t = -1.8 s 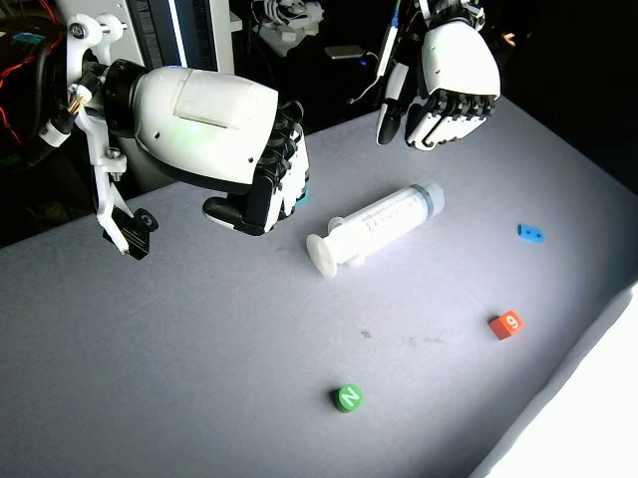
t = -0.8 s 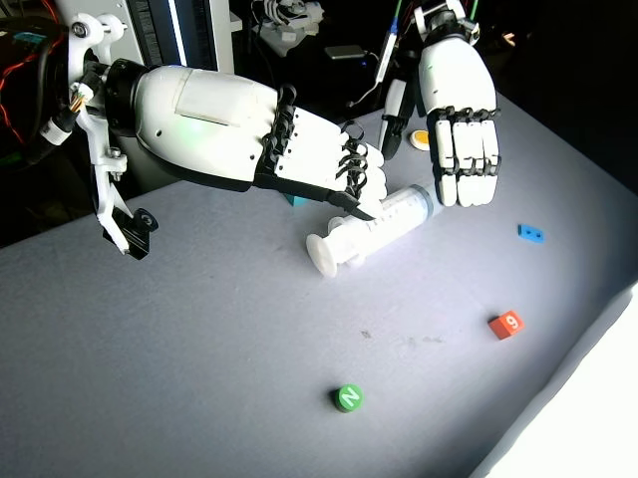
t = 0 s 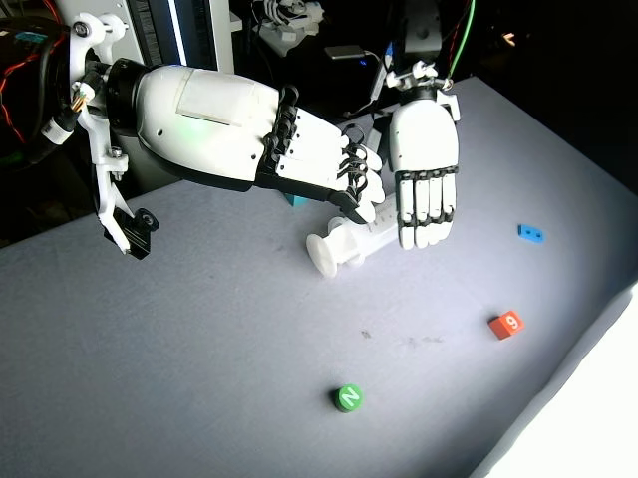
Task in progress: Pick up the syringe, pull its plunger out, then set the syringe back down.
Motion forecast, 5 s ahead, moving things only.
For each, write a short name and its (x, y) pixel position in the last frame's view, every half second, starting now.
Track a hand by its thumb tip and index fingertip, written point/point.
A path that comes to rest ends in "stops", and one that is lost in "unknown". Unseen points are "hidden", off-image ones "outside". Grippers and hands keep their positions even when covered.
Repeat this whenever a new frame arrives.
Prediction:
large plastic syringe: (377, 226) (377, 226) (376, 225) (371, 219) (372, 220) (372, 215) (389, 202) (403, 188) (406, 180) stops
left robot hand: (299, 169)/(378, 169) (299, 169)/(376, 171) (299, 169)/(375, 172) (299, 169)/(374, 173) (298, 171)/(370, 178) (310, 159)/(379, 162) (337, 138)/(417, 134) (353, 145)/(439, 162) (358, 167)/(443, 205) (358, 182)/(440, 225) (356, 193)/(429, 240)
right robot hand: (371, 187)/(407, 248) (365, 195)/(398, 260) (364, 199)/(398, 262) (362, 200)/(389, 262) (361, 201)/(385, 247) (359, 196)/(382, 237) (372, 181)/(398, 227) (383, 170)/(418, 218) (385, 166)/(428, 212) stops

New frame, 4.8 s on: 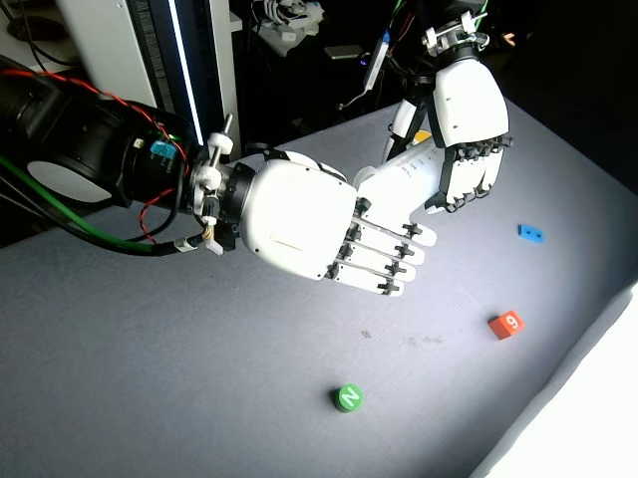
large plastic syringe: (404, 182) (402, 183) (400, 183) (393, 186) (383, 190) (373, 196) (364, 203) (362, 207) (366, 210) (374, 213) (391, 215)
left robot hand: (356, 191)/(436, 240) (357, 195)/(419, 239) (358, 198)/(403, 237) (346, 203)/(385, 241) (324, 208)/(366, 249) (307, 214)/(347, 258) (289, 221)/(328, 268) (282, 228)/(329, 289) (282, 237)/(345, 317) (297, 193)/(368, 341) (301, 183)/(370, 340)
right robot hand: (384, 167)/(428, 210) (382, 168)/(426, 211) (380, 168)/(424, 211) (377, 168)/(420, 211) (373, 166)/(417, 212) (374, 166)/(418, 212) (375, 165)/(419, 212) (377, 165)/(421, 212) (379, 165)/(422, 211) (385, 167)/(428, 210) (399, 172)/(442, 211)

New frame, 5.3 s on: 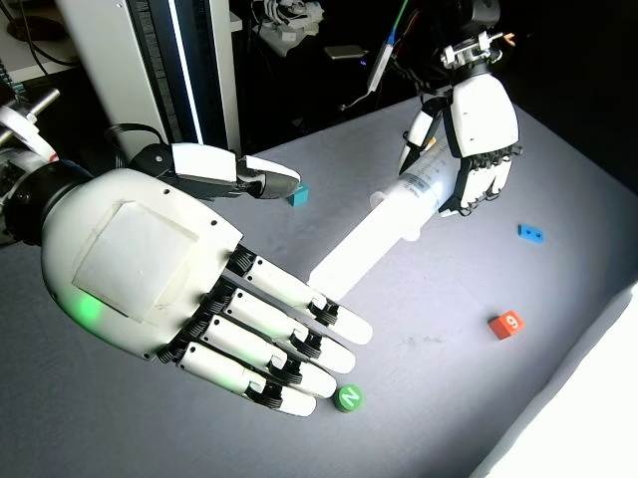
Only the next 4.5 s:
large plastic syringe: (394, 217) (390, 220) (370, 229) (368, 230) stops
left robot hand: (300, 184)/(371, 338) (301, 184)/(376, 332) (301, 184)/(375, 333) (301, 186)/(377, 327) (300, 188)/(379, 322) (299, 187)/(381, 312) (297, 187)/(381, 307) (296, 185)/(363, 293) (293, 180)/(333, 271) (291, 174)/(303, 249)
right robot hand: (401, 175)/(443, 214) (393, 183)/(433, 219) (378, 192)/(415, 227) (374, 193)/(415, 231) (371, 193)/(415, 235) (374, 197)/(423, 241) (380, 198)/(441, 242) (380, 179)/(444, 216) (376, 151)/(436, 175) (373, 122)/(428, 134)

